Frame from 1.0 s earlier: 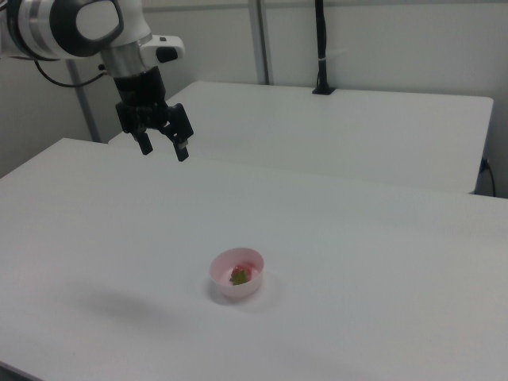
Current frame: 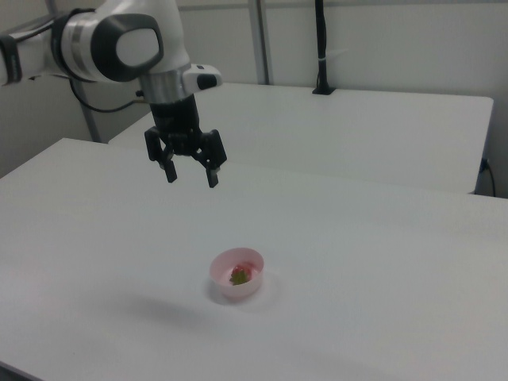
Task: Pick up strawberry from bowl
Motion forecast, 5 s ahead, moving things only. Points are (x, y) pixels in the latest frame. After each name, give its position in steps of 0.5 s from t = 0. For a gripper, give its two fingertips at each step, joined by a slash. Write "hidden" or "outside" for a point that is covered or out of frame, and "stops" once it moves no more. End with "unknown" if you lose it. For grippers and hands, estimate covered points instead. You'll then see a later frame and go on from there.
red strawberry: (241, 275) (241, 275) (241, 275) (241, 275) (241, 273) (240, 266) (239, 258) (268, 266) (303, 277) (321, 284) (326, 287)
gripper: (212, 184)/(174, 180) (241, 211)/(205, 205) (250, 248)/(225, 242) (249, 267)/(224, 259) (251, 275)/(227, 267) (247, 277)/(231, 271) (248, 265)/(233, 260) (275, 243)/(257, 239) (323, 272)/(304, 270) (338, 274)/(299, 269) (320, 236)/(280, 231)

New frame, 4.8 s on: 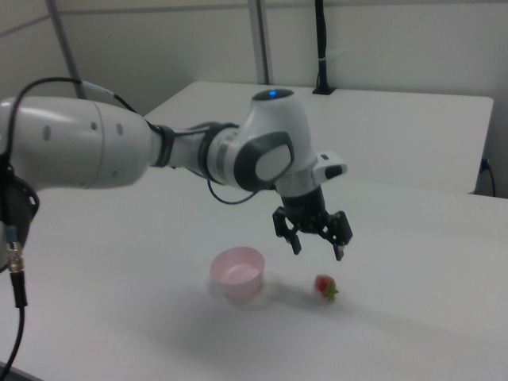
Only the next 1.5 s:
gripper: (339, 259)/(300, 254) (270, 198)/(231, 191) (188, 160)/(154, 153) (187, 152)/(154, 146)

